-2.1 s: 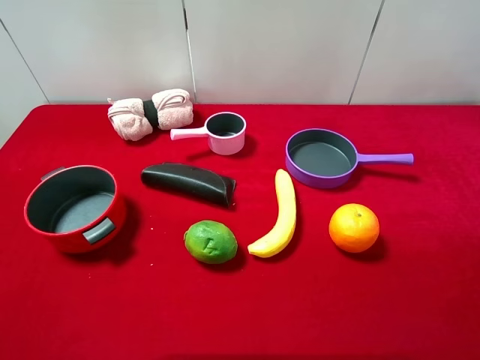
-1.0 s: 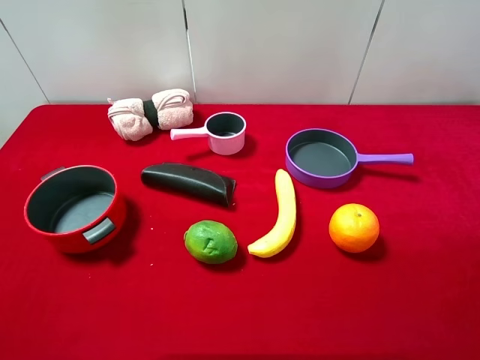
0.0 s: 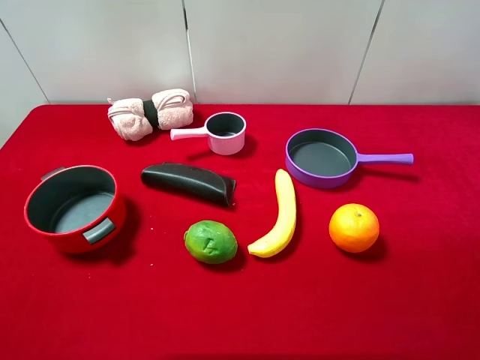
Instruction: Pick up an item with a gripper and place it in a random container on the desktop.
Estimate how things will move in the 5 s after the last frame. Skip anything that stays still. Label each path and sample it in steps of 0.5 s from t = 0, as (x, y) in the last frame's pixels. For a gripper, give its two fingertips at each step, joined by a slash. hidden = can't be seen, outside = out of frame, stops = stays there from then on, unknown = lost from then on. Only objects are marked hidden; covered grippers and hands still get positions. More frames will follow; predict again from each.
black robot gripper: outside outside outside outside outside (408, 144)/(451, 89) (315, 175)/(356, 108) (254, 214)/(288, 143) (231, 222)/(259, 158) (217, 235)/(241, 173) (203, 253)/(225, 191)

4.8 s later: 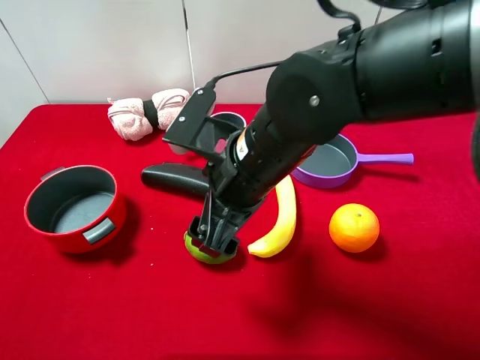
green lime: (211, 241) (211, 241) (211, 241) (211, 241) (211, 241) (211, 243) (206, 239) (199, 221) (210, 183) (226, 143) (237, 109)
black robot gripper: (205, 251)/(227, 187) (199, 256)/(221, 199) (204, 266)/(224, 209) (207, 277)/(226, 217) (208, 280)/(225, 225) (208, 282)/(222, 237) (201, 277)/(215, 233) (192, 254)/(207, 213) (204, 213)/(217, 178) (221, 168)/(232, 140) (235, 130)/(243, 109)

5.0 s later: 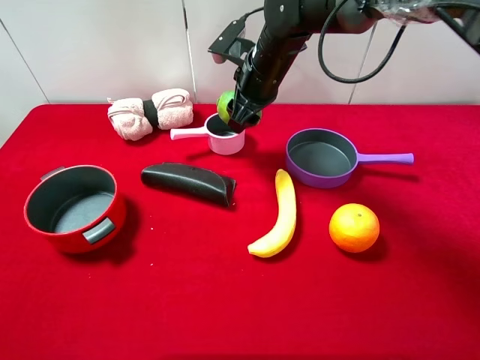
green lime: (237, 109) (219, 94) (214, 101) (214, 105) (214, 109) (215, 112) (215, 110) (220, 115) (227, 126) stops
black robot gripper: (235, 130)/(243, 109) (217, 115)/(224, 95) (211, 123)/(220, 103) (212, 127)/(220, 107) (212, 131)/(220, 111) (212, 133)/(221, 113) (213, 133)/(221, 112) (214, 133)/(224, 108) (214, 133)/(228, 104) (215, 132)/(230, 101) (217, 121)/(235, 88)

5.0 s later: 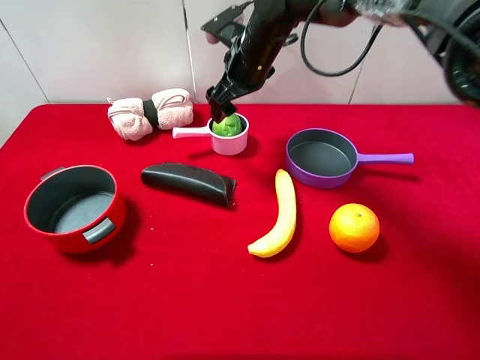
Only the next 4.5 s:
black robot gripper: (217, 121)/(235, 88) (229, 123)/(248, 84) (268, 146)/(288, 101) (332, 193)/(357, 136) (395, 238)/(435, 179) (455, 250)/(478, 195) outside outside outside outside

